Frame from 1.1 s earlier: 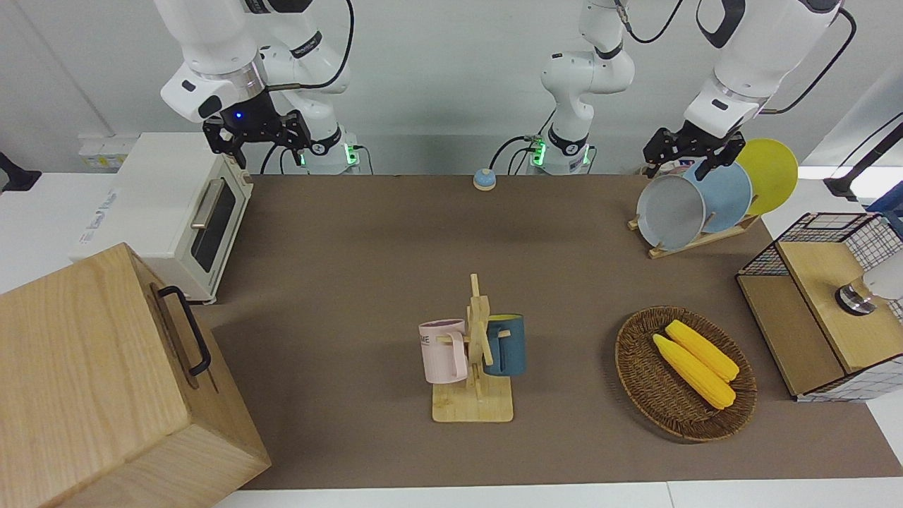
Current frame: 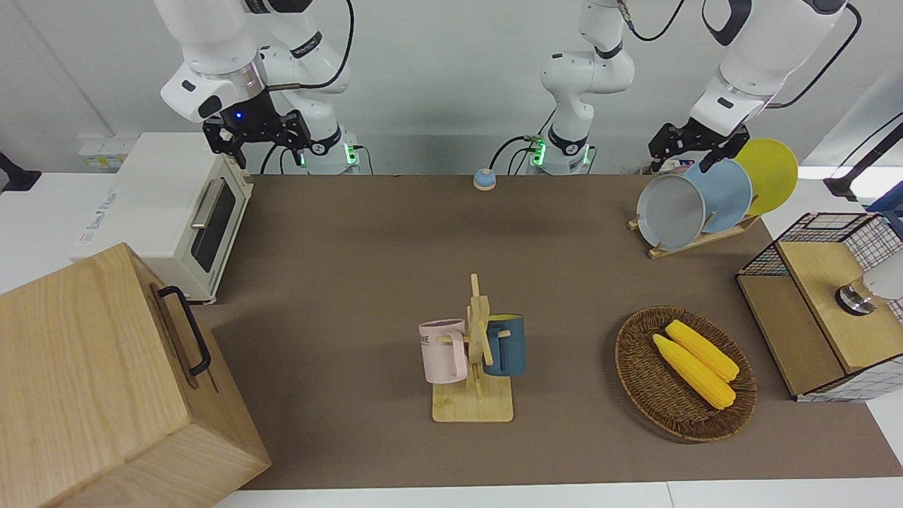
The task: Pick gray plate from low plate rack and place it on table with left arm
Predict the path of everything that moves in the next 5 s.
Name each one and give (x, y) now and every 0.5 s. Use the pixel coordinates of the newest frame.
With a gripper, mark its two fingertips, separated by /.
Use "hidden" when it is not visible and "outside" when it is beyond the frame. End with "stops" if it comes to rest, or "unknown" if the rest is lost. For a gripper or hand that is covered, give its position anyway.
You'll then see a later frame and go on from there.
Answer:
gray plate: (670, 212) (670, 212) (670, 212) (670, 212) (670, 212) (670, 212) (669, 212) (668, 212) (675, 206) (672, 200) (641, 200)
robot's left gripper: (657, 168)/(701, 169) (665, 163)/(706, 160) (676, 174)/(715, 167) (678, 189)/(716, 180) (677, 198)/(714, 188) (676, 201)/(713, 192) (685, 202)/(697, 198) (687, 202)/(693, 200) (694, 195)/(700, 193) (699, 185)/(705, 184) (661, 193)/(667, 192)

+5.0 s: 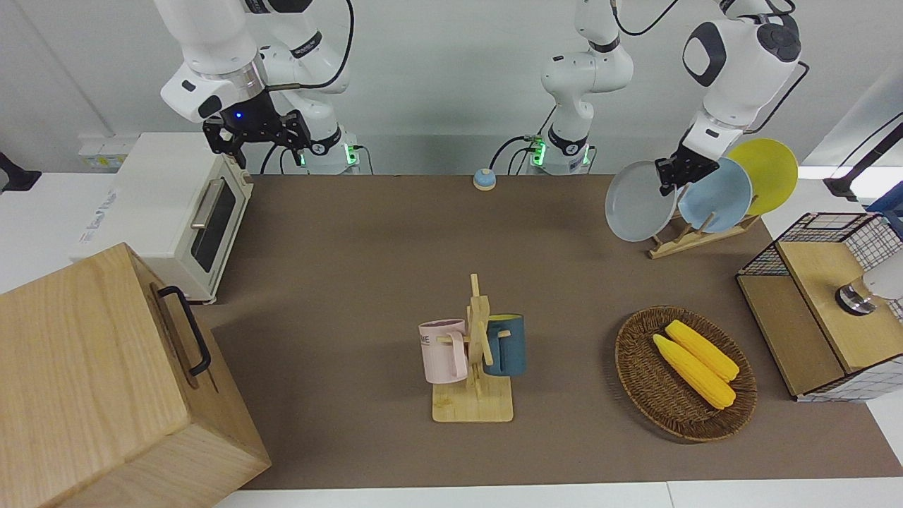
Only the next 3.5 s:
gray plate: (641, 200) (594, 209) (580, 217) (574, 224) (567, 230) (562, 239) stops
robot's left gripper: (661, 193)/(667, 192) (618, 207)/(624, 208) (605, 218)/(610, 220) (596, 226)/(601, 228) (589, 230)/(595, 233) (586, 227)/(607, 235) (600, 226)/(630, 237) (644, 206)/(684, 213)

